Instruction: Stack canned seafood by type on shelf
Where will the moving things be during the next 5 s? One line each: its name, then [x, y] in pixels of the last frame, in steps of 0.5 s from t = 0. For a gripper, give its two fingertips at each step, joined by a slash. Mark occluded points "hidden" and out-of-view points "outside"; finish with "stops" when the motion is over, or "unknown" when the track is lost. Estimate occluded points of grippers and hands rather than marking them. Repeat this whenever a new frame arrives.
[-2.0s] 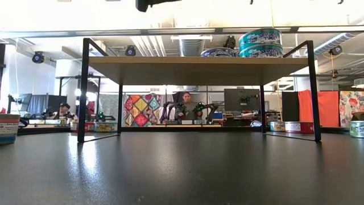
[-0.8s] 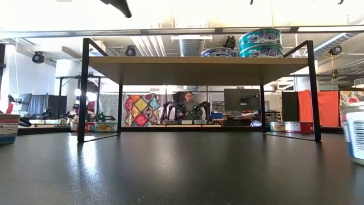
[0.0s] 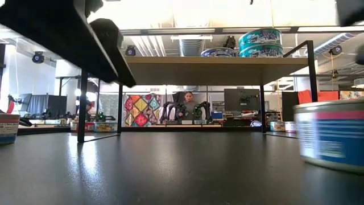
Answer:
blue and pink salmon can: [340, 136] [327, 136] [315, 137] hidden hidden [329, 120] [291, 89] [227, 38] [175, 7] [141, 5] [142, 20]
left gripper: [113, 81]/[134, 86] [164, 111]/[168, 108] [264, 104]/[222, 114] [309, 141]/[264, 126] [354, 178]/[307, 137] [363, 126]/[319, 115] outside outside outside outside [170, 17]/[125, 24]
right gripper: [342, 24]/[357, 60] outside [315, 24]/[319, 63] outside outside outside outside outside outside outside [162, 6]/[166, 7]

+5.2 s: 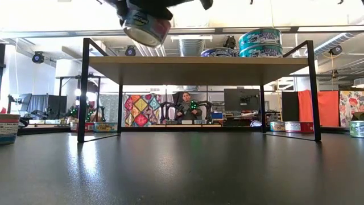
blue and pink salmon can: [147, 28] [154, 44] [158, 53] [159, 55] [159, 55] [160, 54] [162, 54] [166, 54] [173, 56] [179, 57] [182, 60]
left gripper: [170, 17]/[125, 24] [170, 36]/[135, 38] [175, 47]/[143, 46] [157, 47]/[138, 38] [143, 39]/[133, 28] [144, 28]/[133, 20] [145, 17]/[134, 12] outside outside [138, 2]/[128, 0] [124, 2]/[118, 0]
right gripper: [162, 6]/[166, 7] [160, 20]/[163, 22] [159, 31]/[163, 33] [162, 27]/[166, 30] [164, 27]/[168, 30] [164, 34]/[168, 37] [163, 41]/[168, 43] [173, 46]/[178, 48] [181, 48]/[185, 50] [182, 48]/[187, 51] [185, 53]/[189, 54]

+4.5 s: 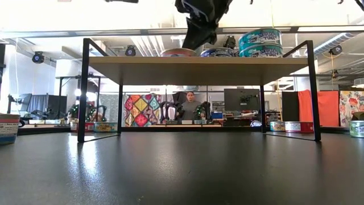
blue and pink salmon can: [179, 57] [182, 60] stops
blue and pink salmon can: [5, 129] [5, 129] [5, 129] [5, 129] [5, 129] [5, 129] [5, 129] [4, 126] [15, 127] [23, 130] [27, 131]
left gripper: [138, 2]/[128, 0] [124, 2]/[118, 0] [112, 7]/[111, 2] [100, 21]/[102, 11] [67, 38]/[65, 36] [36, 46]/[39, 43] outside outside outside [27, 73]/[23, 69] [19, 109]/[24, 107]
right gripper: [182, 48]/[187, 51] [185, 53]/[189, 54] [184, 50]/[188, 52] [181, 33]/[184, 35] [185, 7]/[188, 9] [198, 6]/[201, 8] [213, 12]/[216, 14] outside outside outside outside

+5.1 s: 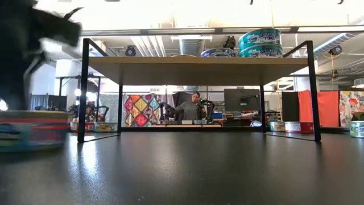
blue and pink salmon can: [27, 131] [54, 140] [54, 140] [54, 140] [54, 140] [54, 140] [54, 140] [49, 140] [43, 140] [37, 140] [36, 138]
left gripper: [17, 117]/[24, 115] [141, 32]/[134, 29] [105, 41]/[110, 39] [42, 55]/[48, 53] outside [13, 58]/[1, 56] [3, 94]/[35, 95] [1, 115]/[51, 113] [0, 132]/[62, 122] [0, 148]/[72, 132] [1, 152]/[79, 134]
right gripper: outside outside outside outside [275, 24]/[282, 27] [249, 37]/[256, 40] [185, 76]/[193, 81] [151, 102]/[159, 107] [127, 124]/[136, 128] [103, 145]/[112, 149] [109, 132]/[118, 136]

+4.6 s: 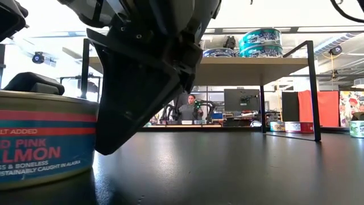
blue and pink salmon can: [35, 140] [36, 137] [36, 134] [36, 132] [89, 62] [138, 6] [170, 8] [178, 33] [182, 46] [183, 48] [187, 37]
left gripper: [0, 151]/[74, 134] [1, 152]/[81, 134] [2, 154]/[87, 134] [2, 155]/[94, 134] [77, 74]/[111, 62] [146, 8]/[130, 6] [182, 6]/[152, 18] [189, 34]/[159, 41] [195, 50]/[164, 53] [196, 54]/[165, 55] [198, 36]/[167, 46]
right gripper: [98, 150]/[107, 154] [111, 128]/[121, 131] [125, 106]/[135, 109] [138, 84]/[148, 87] outside outside outside outside [171, 13]/[174, 15] [177, 18]/[180, 21] [184, 24]/[188, 26]

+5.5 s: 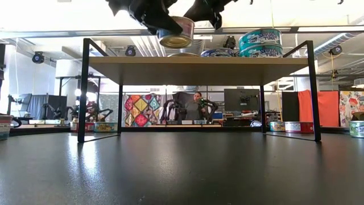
blue and pink salmon can: [176, 32] [179, 39] [181, 43] [183, 45] [185, 47] [184, 48] [182, 47] [179, 47] stops
left gripper: [181, 31]/[158, 34] [183, 39]/[160, 40] [186, 44]/[162, 44] [189, 47]/[165, 48] [192, 50]/[168, 52] [190, 51]/[168, 53] [186, 49]/[165, 51] [182, 48]/[162, 49] [180, 45]/[160, 45] [181, 46]/[162, 47] [179, 47]/[161, 49]
right gripper: [181, 19]/[185, 21] [180, 20]/[183, 23] [180, 25]/[183, 27] [180, 30]/[184, 33] [181, 36]/[185, 39] [181, 39]/[185, 41] [181, 38]/[185, 41] [181, 38]/[185, 41] [176, 36]/[180, 39] [172, 37]/[176, 40] [172, 38]/[176, 41]

